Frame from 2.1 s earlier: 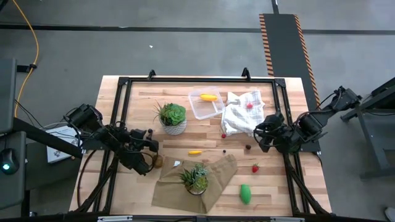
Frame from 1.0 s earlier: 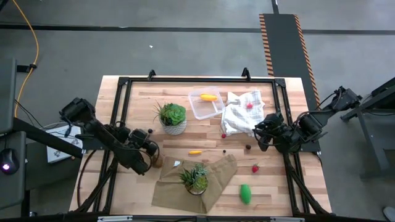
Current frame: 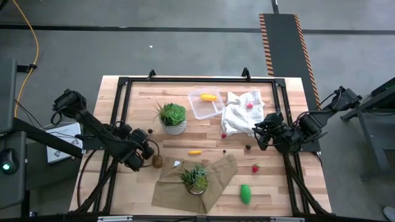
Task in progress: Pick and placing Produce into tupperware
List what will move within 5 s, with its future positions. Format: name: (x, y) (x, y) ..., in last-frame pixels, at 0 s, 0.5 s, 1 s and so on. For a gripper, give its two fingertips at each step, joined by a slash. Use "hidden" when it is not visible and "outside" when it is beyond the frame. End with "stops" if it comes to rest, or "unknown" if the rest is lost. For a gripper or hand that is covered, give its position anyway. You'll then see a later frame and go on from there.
robot's left gripper: (146, 135)/(149, 139) (145, 137)/(146, 139) (141, 137)/(142, 139) (145, 134)/(146, 136) (146, 133)/(147, 135) (145, 137)/(146, 139) (140, 134)/(140, 136) (136, 124)/(136, 127) (138, 124)/(139, 126) (138, 127)/(141, 127) (141, 123)/(143, 121)

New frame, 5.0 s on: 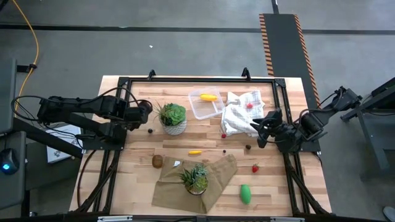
robot's left gripper: (141, 123)/(143, 121) (142, 118)/(144, 116) (142, 116)/(143, 114) (148, 117)/(149, 114) (144, 119)/(148, 110) (147, 122)/(151, 114) (146, 124)/(150, 116) (145, 127)/(149, 120) (146, 129)/(150, 121) (146, 132)/(150, 125) (146, 133)/(150, 125)
robot's right gripper: (250, 123)/(253, 120) (261, 107)/(263, 104) (265, 105)/(267, 102) (271, 101)/(273, 98) stops

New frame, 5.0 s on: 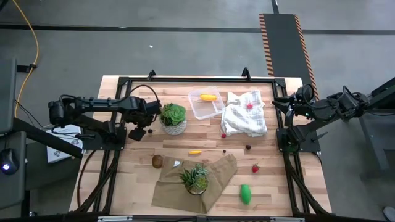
dark berry: (150, 131) (150, 131) (150, 131) (150, 131) (150, 131) (150, 131) (150, 131) (150, 131) (149, 130) (146, 128) (147, 119)
robot's left gripper: (146, 133)/(150, 125) (147, 133)/(151, 126) (147, 136)/(151, 129) (146, 135)/(150, 128) (150, 135)/(154, 128) (148, 136)/(152, 129) (149, 133)/(151, 129) (149, 133)/(151, 129) (149, 132)/(151, 129) (144, 130)/(146, 126) (143, 123)/(145, 120)

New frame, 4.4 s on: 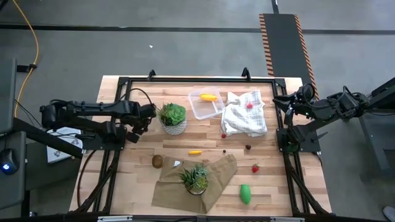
dark berry: (146, 129) (147, 120) (148, 111) (149, 102) (154, 92) (158, 83) (164, 74) (177, 72) hidden hidden hidden
robot's left gripper: (145, 131)/(147, 127) (143, 125)/(145, 122) (144, 115)/(145, 111) (148, 103)/(149, 100) (154, 93)/(155, 90) (156, 80)/(157, 79) (160, 71)/(163, 72) (175, 67)/(178, 69) (188, 78)/(190, 81) (195, 83)/(197, 86) (202, 90)/(204, 93)

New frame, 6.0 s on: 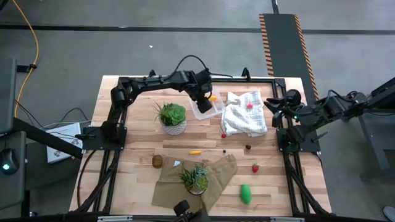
robot's left gripper: (204, 100)/(206, 103) (202, 103)/(204, 106) (202, 102)/(205, 107) (204, 98)/(206, 101) (197, 86)/(198, 89) (175, 77)/(177, 80) (156, 87)/(159, 89) (148, 113)/(151, 115) (151, 126)/(151, 126) (153, 138)/(154, 138) (155, 148)/(156, 148)
robot's right gripper: (263, 102)/(266, 100) (262, 104)/(264, 101) (262, 104)/(264, 101) (262, 104)/(264, 101) (262, 105)/(264, 103) (261, 107)/(263, 105) (261, 110)/(263, 107) (261, 111)/(262, 108) (261, 111)/(262, 108) (260, 116)/(261, 112) (261, 118)/(262, 114)

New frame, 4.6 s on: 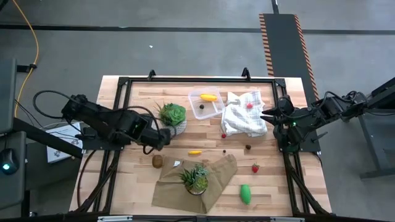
robot's left gripper: (153, 141)/(154, 141) (155, 149)/(157, 149) (149, 156)/(161, 154) (149, 160)/(161, 158) (148, 163)/(160, 161) (151, 159)/(163, 157) (152, 161)/(163, 159) (152, 162)/(164, 160) stops

